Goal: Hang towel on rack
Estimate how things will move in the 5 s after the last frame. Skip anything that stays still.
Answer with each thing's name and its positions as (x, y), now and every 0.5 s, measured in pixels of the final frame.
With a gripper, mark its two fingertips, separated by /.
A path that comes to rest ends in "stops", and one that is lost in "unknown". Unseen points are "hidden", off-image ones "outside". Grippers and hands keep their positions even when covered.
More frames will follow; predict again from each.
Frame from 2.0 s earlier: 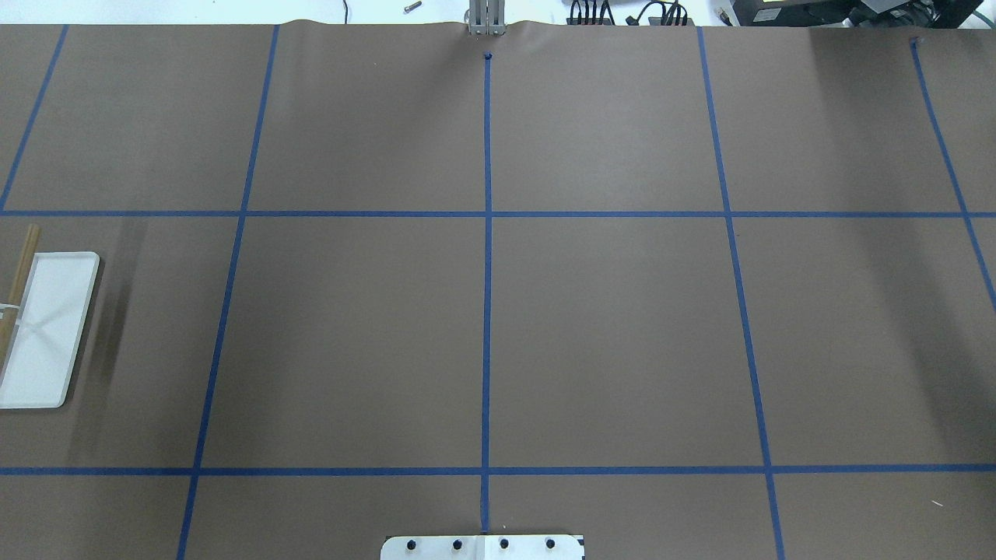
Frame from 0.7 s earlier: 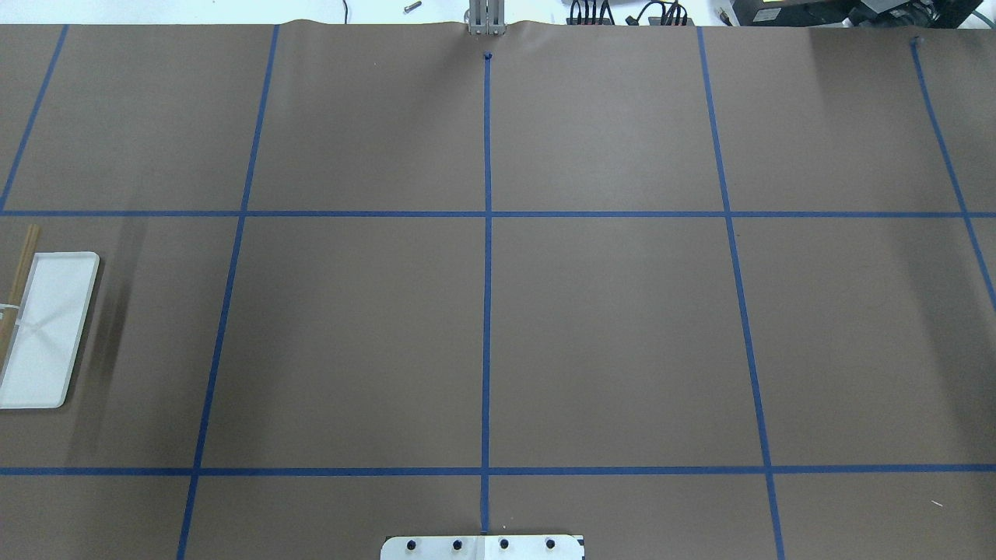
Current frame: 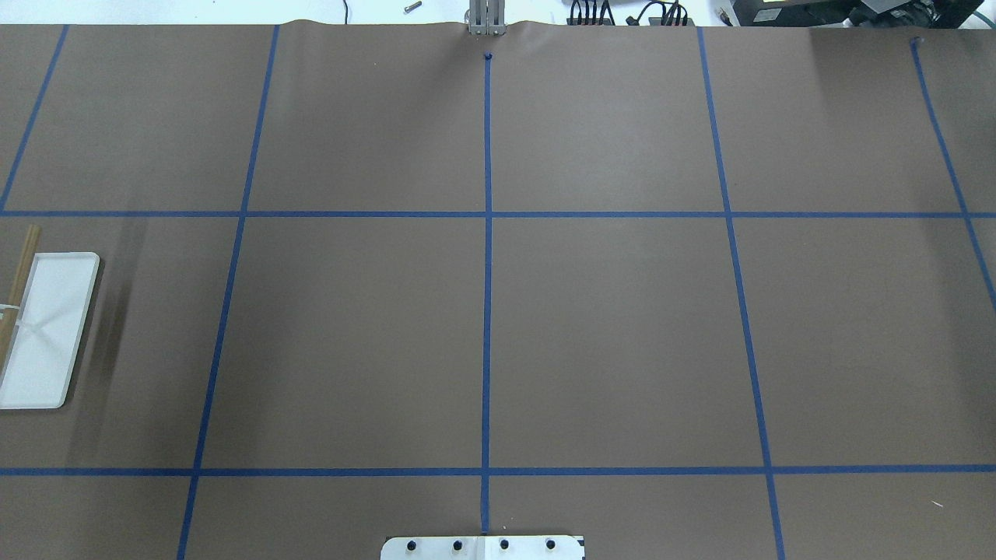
blue and grey towel: hidden hidden hidden hidden hidden hidden hidden hidden hidden (947, 89) (847, 113)
robot's right gripper: outside outside (993, 167)/outside outside outside outside outside outside outside outside (887, 53)/(888, 53)

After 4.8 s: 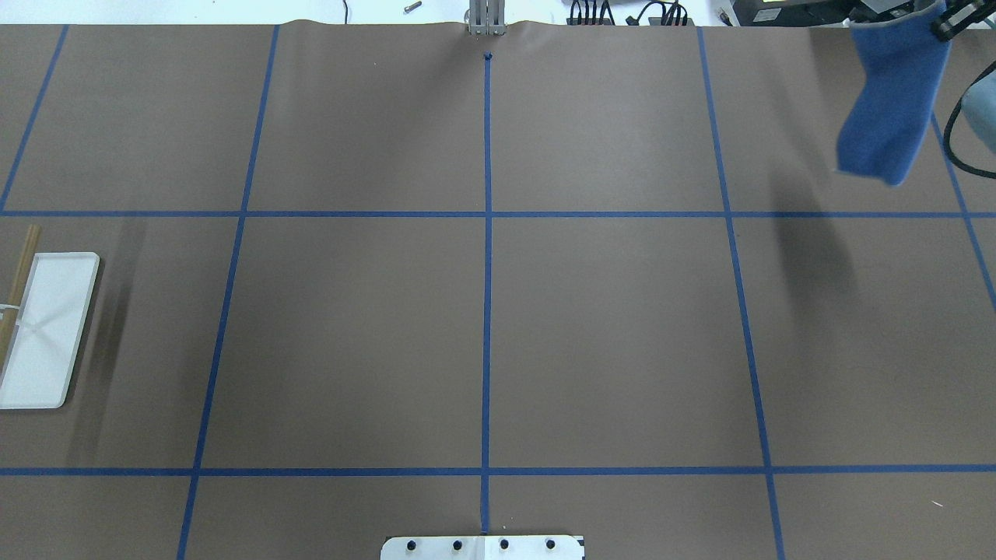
blue and grey towel: (895, 96) (759, 143) (638, 184) (538, 219) (477, 245) (454, 257) (440, 264) (436, 266) (436, 272) stops
robot's left gripper: outside (6, 117)/(67, 87) (134, 107)/(193, 57) (242, 138)/(303, 82) (320, 179)/(383, 120) (343, 187)/(406, 129) (350, 193)/(413, 135) (354, 198)/(417, 142) (360, 198)/(414, 149) (384, 187)/(399, 173) (390, 183)/(391, 182)
robot's right gripper: (937, 35)/(938, 34) (796, 83)/(797, 83) (660, 121)/(662, 121) (545, 162)/(546, 161) (457, 188)/(459, 188) (428, 198)/(429, 198) (419, 208)/(420, 207) (408, 209)/(409, 208) stops

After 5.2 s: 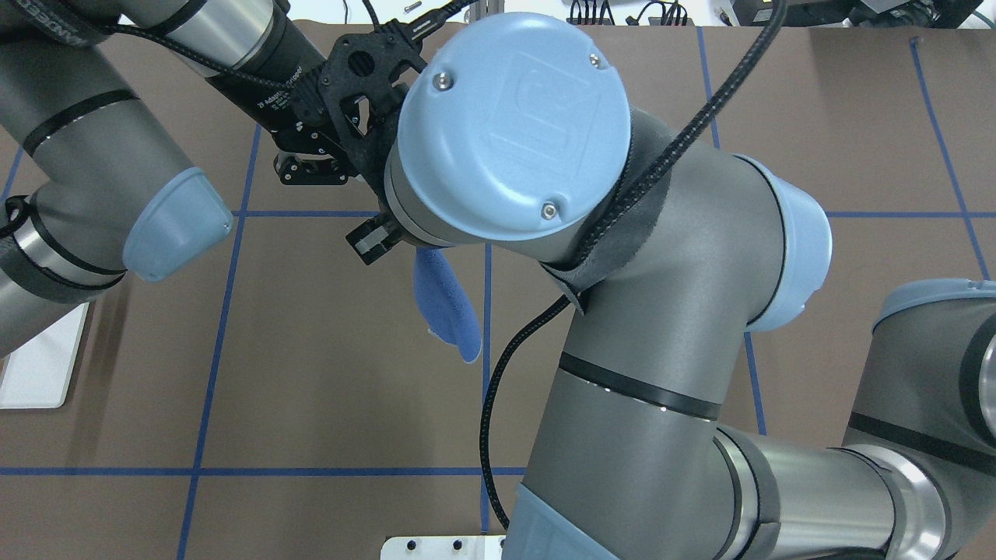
blue and grey towel: (439, 280) (439, 278) (439, 277) (437, 275) (434, 272) (411, 253) (388, 235) (298, 191) (170, 224) (68, 246) (22, 271)
robot's left gripper: (390, 184)/(391, 183) (368, 192)/(399, 163) (347, 203)/(409, 146) (370, 199)/(403, 167) (373, 200)/(404, 171) (388, 192)/(389, 191) (366, 182)/(367, 181) (279, 151)/(280, 150) (141, 189)/(142, 188) (14, 217)/(15, 216) outside
robot's right gripper: (409, 215)/(410, 214) (410, 215)/(412, 214) (408, 214)/(409, 213) (405, 211)/(406, 210) (403, 207)/(404, 206) (403, 207)/(404, 206) (436, 224)/(454, 208) (517, 241)/(586, 186) (615, 194)/(689, 151) (698, 157)/(773, 129) (714, 150)/(788, 124)

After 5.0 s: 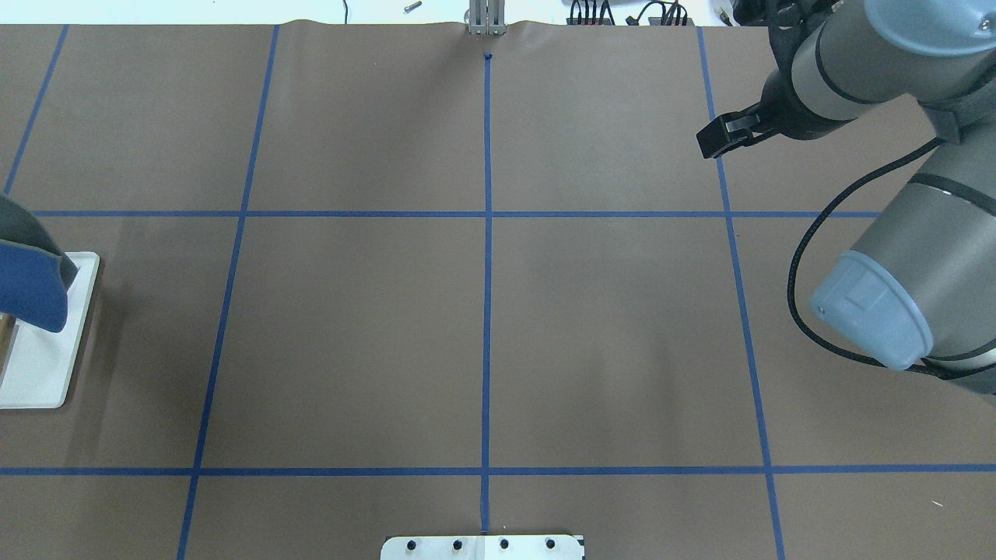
robot's right gripper: (714, 150)/(788, 125) (716, 142)/(790, 117) (723, 134)/(797, 108) (733, 124)/(808, 100) (784, 96)/(860, 72) (931, 100)/outside outside outside outside outside outside

